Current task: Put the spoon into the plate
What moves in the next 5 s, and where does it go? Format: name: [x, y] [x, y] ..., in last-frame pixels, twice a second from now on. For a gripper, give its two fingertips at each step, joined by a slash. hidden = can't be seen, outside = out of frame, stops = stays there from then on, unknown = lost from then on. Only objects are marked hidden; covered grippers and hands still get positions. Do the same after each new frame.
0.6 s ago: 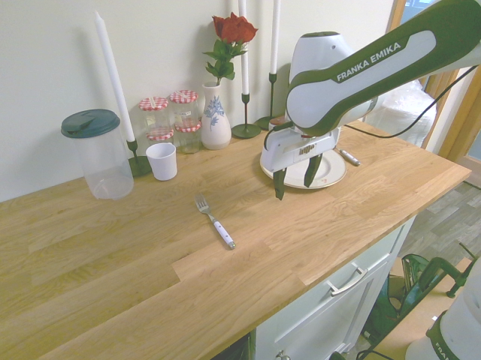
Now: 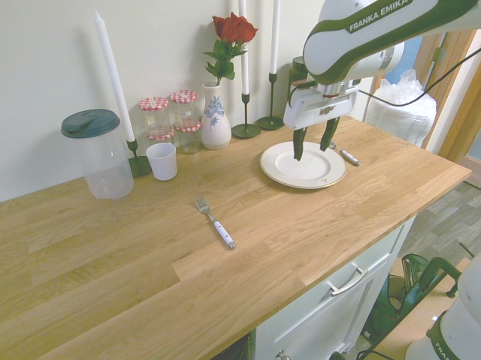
white-handled spoon: [343, 152] [343, 152] [343, 152] [343, 152] [343, 152] [343, 152] [343, 152] [339, 147] [319, 130] [308, 150] [308, 159]
robot gripper: [298, 160]/[322, 151] [326, 154]/[349, 146] [355, 148]/[375, 142] [350, 155]/[371, 148] [344, 158]/[363, 153] [346, 159]/[358, 156] [347, 160]/[355, 157] [343, 155]/[350, 152] [323, 139]/[330, 136] [314, 159]/[320, 156] [314, 168]/[322, 165]

